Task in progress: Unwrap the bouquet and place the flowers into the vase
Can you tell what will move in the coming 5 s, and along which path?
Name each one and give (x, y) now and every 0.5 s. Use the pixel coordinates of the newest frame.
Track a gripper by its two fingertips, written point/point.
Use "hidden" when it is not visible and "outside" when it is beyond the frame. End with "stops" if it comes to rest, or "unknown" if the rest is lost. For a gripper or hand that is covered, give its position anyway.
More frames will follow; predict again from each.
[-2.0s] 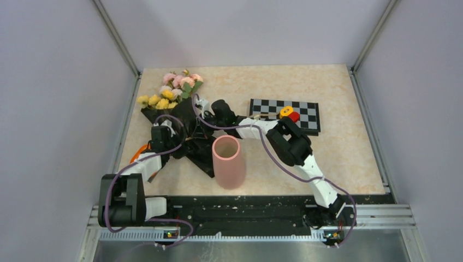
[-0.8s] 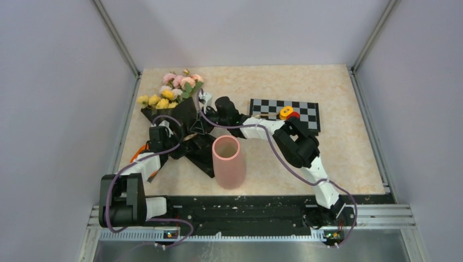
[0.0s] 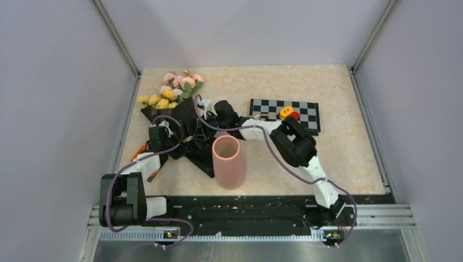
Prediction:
tan ribbon: (189, 138) (190, 137) (191, 135) stops
robot's left gripper: (191, 149)/(191, 149) (191, 148)/(191, 148) (191, 148)/(191, 148) (184, 137)/(189, 134) (188, 133)/(194, 131) (190, 132)/(196, 131) (189, 130)/(195, 129) (194, 131)/(194, 131) (192, 132)/(192, 132) stops
robot's right gripper: (193, 138)/(196, 135) (195, 135)/(197, 134) (198, 126)/(198, 126) (199, 126)/(199, 126) (197, 126)/(197, 126) (198, 127)/(198, 127) (197, 126)/(197, 126) (198, 126)/(198, 126) (200, 126)/(200, 126) (202, 128)/(206, 126) (200, 130)/(204, 126)

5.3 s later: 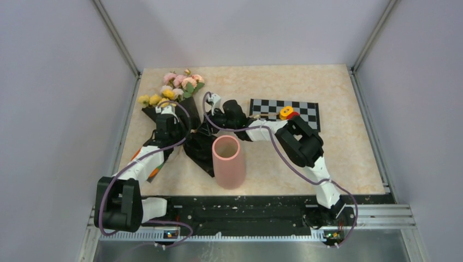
tan ribbon: (192, 132) (192, 132) (192, 133) (190, 135) (188, 136) (187, 136) (186, 137) stops

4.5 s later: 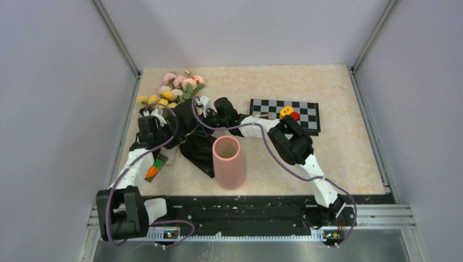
tan ribbon: (184, 138) (184, 139) (185, 139) (186, 138) (188, 137) (189, 134) (190, 132) stops
robot's left gripper: (186, 137)/(186, 137) (182, 136)/(189, 132) (185, 136)/(193, 131) (189, 135)/(191, 134) (187, 130)/(187, 130) (183, 131)/(183, 131) (175, 135)/(175, 135) (173, 145)/(173, 145) (171, 145)/(171, 145) (160, 148)/(167, 139) (170, 138)/(183, 131)
robot's right gripper: (193, 134)/(196, 130) (200, 133)/(200, 133) (200, 132)/(200, 132) (200, 132)/(200, 132) (203, 132)/(203, 132) (207, 131)/(207, 131) (212, 128)/(212, 128) (213, 126)/(214, 126) (218, 124)/(220, 122) (224, 123)/(228, 121) (225, 124)/(231, 121)

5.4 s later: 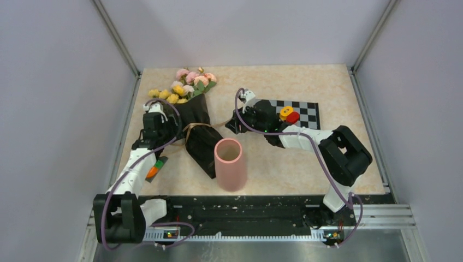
robot's left gripper: (170, 137)/(182, 132) (175, 136)/(186, 133) (176, 136)/(189, 133) (176, 139)/(189, 136) (174, 142)/(188, 137) (177, 138)/(189, 135) (184, 131)/(185, 131) (178, 126)/(185, 125) (178, 129)/(188, 129) (176, 125)/(187, 125) (179, 123)/(182, 123)

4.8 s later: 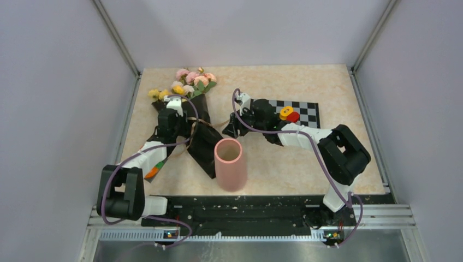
robot's left gripper: (177, 124)/(186, 124) (175, 122)/(175, 122) (174, 123)/(178, 122) (175, 131)/(181, 129) (178, 129)/(188, 128) (181, 127)/(193, 128) (184, 125)/(196, 127) (188, 128)/(199, 130) (197, 134)/(200, 134) (195, 131)/(195, 131) (171, 136)/(171, 136)

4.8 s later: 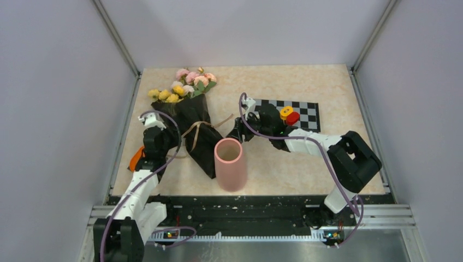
tan ribbon: (196, 130) (196, 130) (197, 130) (198, 130) (196, 130) (191, 133) (185, 139) (183, 144) (181, 148) (184, 145) (188, 141)
robot's left gripper: (178, 131)/(178, 131) (172, 140)/(180, 136) (176, 141)/(188, 136) (181, 135)/(194, 133) (186, 133)/(186, 133) (168, 133)/(168, 133) (160, 150)/(160, 150) (148, 156)/(148, 156) (146, 160)/(146, 160) stops
robot's right gripper: (226, 137)/(233, 132) (224, 131)/(230, 126) (224, 131)/(230, 126) (224, 131)/(230, 125) (224, 132)/(231, 125) (205, 125)/(211, 119) (193, 135)/(198, 133) (193, 134)/(200, 131) (193, 134)/(199, 132) (194, 126)/(194, 126) (218, 97)/(218, 97)

